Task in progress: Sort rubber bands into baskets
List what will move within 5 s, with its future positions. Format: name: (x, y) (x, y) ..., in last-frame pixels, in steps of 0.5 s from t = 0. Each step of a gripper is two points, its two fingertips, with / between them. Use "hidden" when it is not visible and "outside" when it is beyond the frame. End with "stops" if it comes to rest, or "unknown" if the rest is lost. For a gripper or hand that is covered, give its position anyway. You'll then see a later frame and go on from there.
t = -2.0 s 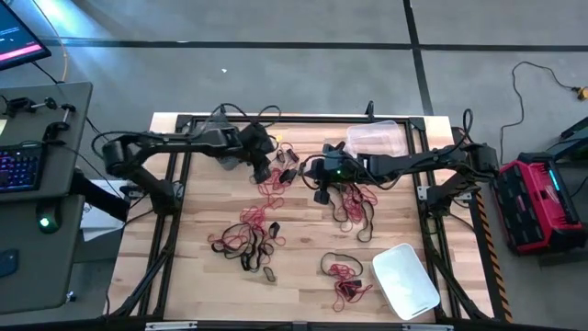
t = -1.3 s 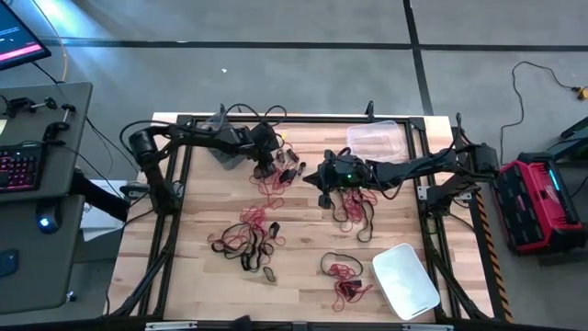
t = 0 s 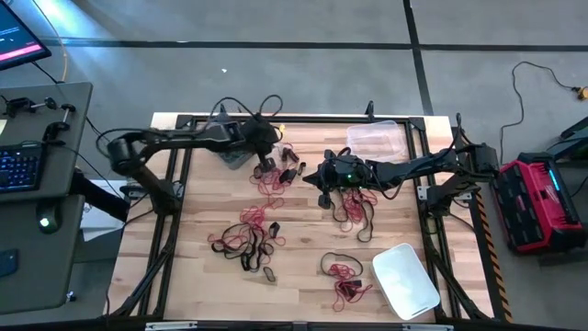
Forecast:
robot's left gripper: (273, 146)/(273, 146) (257, 124)/(257, 124) (230, 126)/(230, 126) (225, 140)/(225, 141) (228, 137)/(232, 143) (241, 162)/(243, 171) (243, 224)/(239, 233) (240, 270)/(237, 275) (243, 262)/(243, 262) (248, 246)/(248, 246) (252, 270)/(251, 271)
robot's right gripper: (303, 179)/(303, 179) (303, 179)/(303, 179) (303, 179)/(303, 179) (303, 179)/(303, 179) (303, 180)/(303, 180) (303, 181)/(303, 181) (303, 182)/(303, 182) (303, 189)/(303, 189) stops

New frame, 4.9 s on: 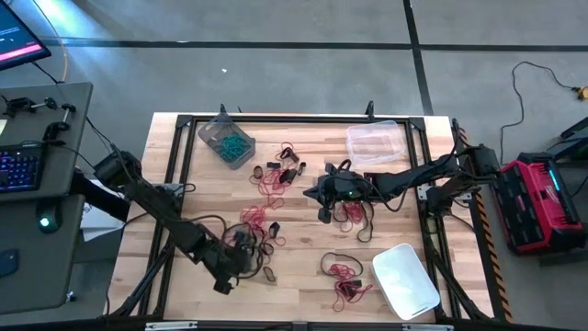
robot's left gripper: (251, 268)/(251, 269) (252, 269)/(252, 269) (251, 242)/(251, 242) (247, 274)/(247, 274) (251, 270)/(251, 272) (252, 269)/(250, 273) (252, 269)/(251, 271) (252, 269)/(252, 269) (252, 252)/(252, 252) (245, 192)/(245, 192) (227, 149)/(227, 149)

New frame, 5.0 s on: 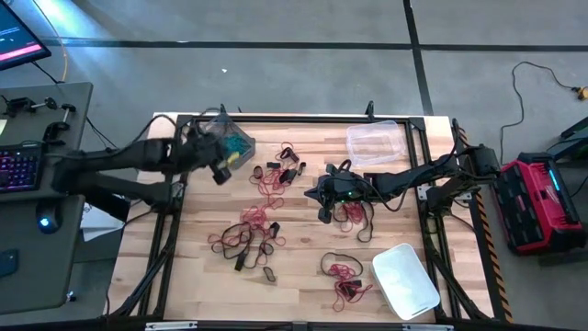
robot's left gripper: (227, 149)/(227, 149) (220, 136)/(220, 136) (225, 132)/(225, 132) (223, 137)/(223, 137) (231, 129)/(234, 133) (248, 132)/(252, 137) (264, 153)/(266, 159) (266, 169)/(267, 174) (263, 173)/(264, 178) (264, 179)/(264, 185) (264, 179)/(264, 184)
robot's right gripper: (304, 194)/(304, 194) (305, 194)/(305, 194) (305, 194)/(305, 194) (305, 194)/(305, 194) (305, 194)/(305, 194) (305, 194)/(305, 194) (305, 193)/(305, 193) (305, 188)/(305, 188) (304, 181)/(304, 181) (304, 179)/(304, 179) (304, 181)/(305, 176)

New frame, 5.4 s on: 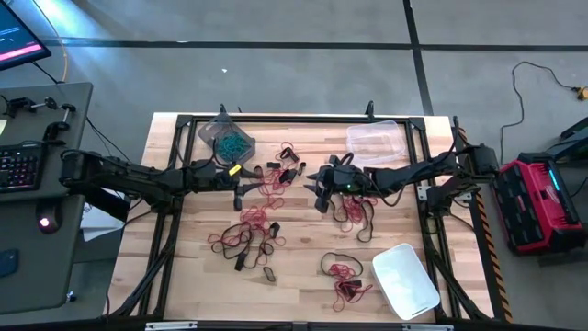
robot's right gripper: (304, 185)/(306, 178) (303, 183)/(305, 176) (294, 184)/(297, 177) (288, 186)/(290, 179) (287, 184)/(289, 178) (288, 185)/(290, 179) (287, 185)/(289, 178) (289, 186)/(290, 180) (288, 184)/(288, 184) (286, 194)/(286, 194) (287, 183)/(287, 183)

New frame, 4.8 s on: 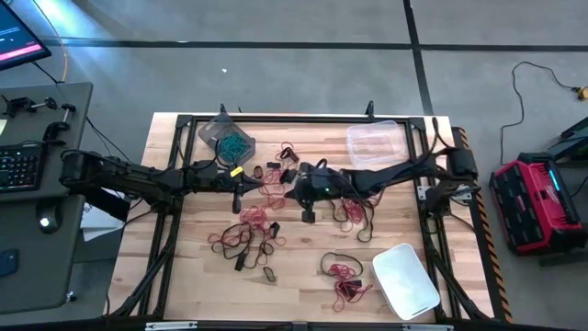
red rubber band: (279, 196) (293, 171) (337, 147) hidden hidden hidden hidden hidden hidden (379, 146) (379, 146)
robot's right gripper: (285, 194)/(285, 194) (299, 164)/(299, 164) (345, 139)/(345, 139) (377, 127)/(377, 127) (381, 136)/(381, 136) (377, 142)/(380, 141) (352, 142)/(360, 138) (339, 183)/(345, 176) (349, 187)/(355, 181) (346, 184)/(348, 182) (337, 184)/(337, 184)

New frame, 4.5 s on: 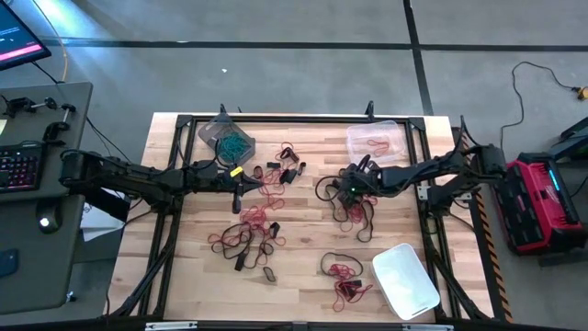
small black rubber band: (338, 186) hidden hidden hidden (330, 169) stops
robot's right gripper: (346, 184)/(348, 182) (337, 184)/(337, 184) (330, 172)/(331, 172) (348, 148)/(348, 148) (378, 126)/(378, 126) (382, 134)/(382, 134) (366, 136)/(366, 136) (371, 140)/(376, 138) (353, 174)/(354, 173) (351, 196)/(354, 191) (353, 198)/(356, 195)

